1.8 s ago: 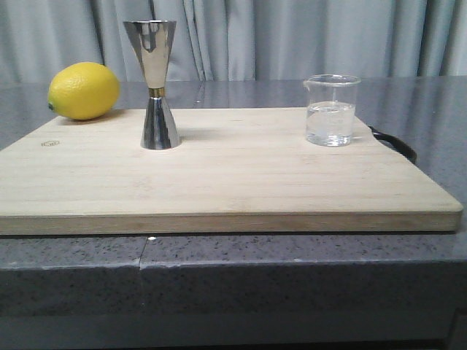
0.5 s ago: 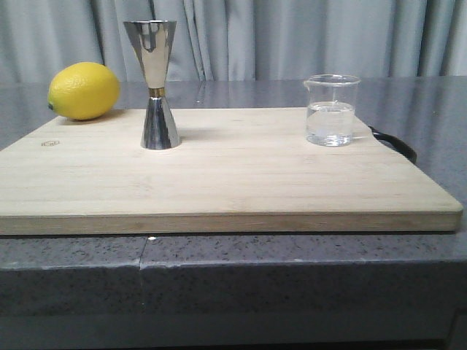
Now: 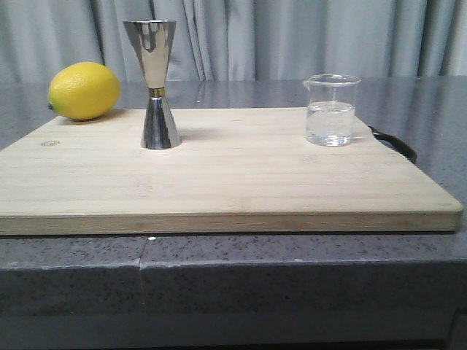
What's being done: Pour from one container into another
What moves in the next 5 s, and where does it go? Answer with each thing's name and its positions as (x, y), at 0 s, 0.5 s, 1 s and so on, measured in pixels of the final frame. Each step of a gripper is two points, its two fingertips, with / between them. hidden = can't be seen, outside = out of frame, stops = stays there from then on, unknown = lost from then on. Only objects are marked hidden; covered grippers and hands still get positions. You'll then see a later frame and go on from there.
steel double-cone jigger: (155, 85) (155, 85) (155, 85) (155, 85) (155, 85) (155, 85) (155, 85) (155, 74) (155, 49) (155, 24) (155, 18)
robot's left gripper: outside outside outside outside (4, 61)/(45, 60) (118, 90)/(163, 94) (150, 103)/(194, 105) (173, 96)/(199, 97) (182, 90)/(194, 90) (163, 8)/(175, 5) (165, 25)/(177, 22)
robot's right gripper: outside outside outside outside outside outside outside outside outside (419, 83)/(462, 78) (346, 127)/(395, 114)

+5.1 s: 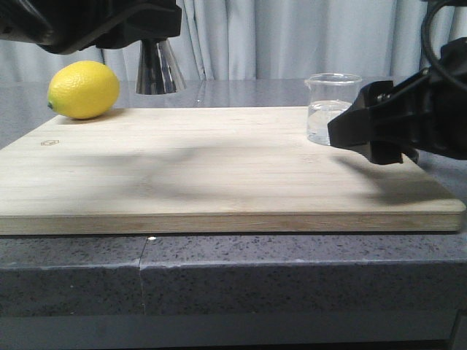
steel double-cone jigger: (155, 19) (155, 20) (155, 20) (155, 24) (155, 26) (155, 28) (181, 32) (180, 37) (182, 39) (186, 41) (187, 43)
robot's left gripper: (165, 25)/(178, 23) (165, 25)/(178, 23) (166, 26)/(178, 24) (166, 31)/(178, 29) (166, 33)/(179, 31) (167, 36)/(179, 34) (196, 38)/(209, 37) (196, 45)/(209, 44) (198, 46)/(211, 45) (204, 48)/(217, 47) (204, 50)/(217, 49)
robot's right gripper: (343, 126)/(392, 113) (333, 121)/(382, 107) (305, 113)/(351, 98) (298, 115)/(343, 99) (304, 107)/(335, 97) (290, 28)/(322, 16) outside outside outside outside outside

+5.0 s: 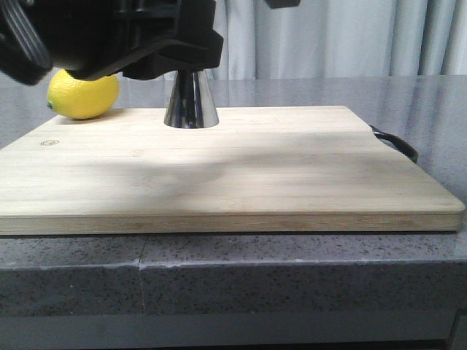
small clear glass beaker: hidden hidden hidden hidden hidden hidden hidden hidden (298, 53) (298, 98) (297, 98)
robot's right gripper: outside outside outside outside outside outside outside outside (269, 74)/(295, 66) (273, 98)/(299, 91) (269, 101)/(300, 92)

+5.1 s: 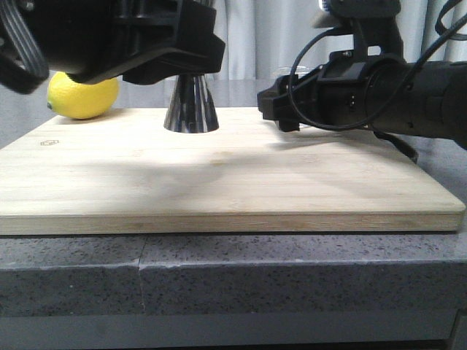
steel double-cone jigger: (188, 47) (188, 46) (175, 56) (160, 69) (148, 79) (150, 81) stops
robot's left gripper: (205, 54)/(218, 54) (205, 54)/(219, 54) (205, 57)/(218, 58) (162, 62)/(173, 62) (162, 94)/(173, 95) (165, 94)/(175, 94) (164, 94)/(175, 94) (158, 100)/(183, 101) (145, 104)/(184, 106) (80, 32)/(121, 25) outside
robot's right gripper: (266, 97)/(302, 88) (264, 83)/(303, 74) outside outside outside stops

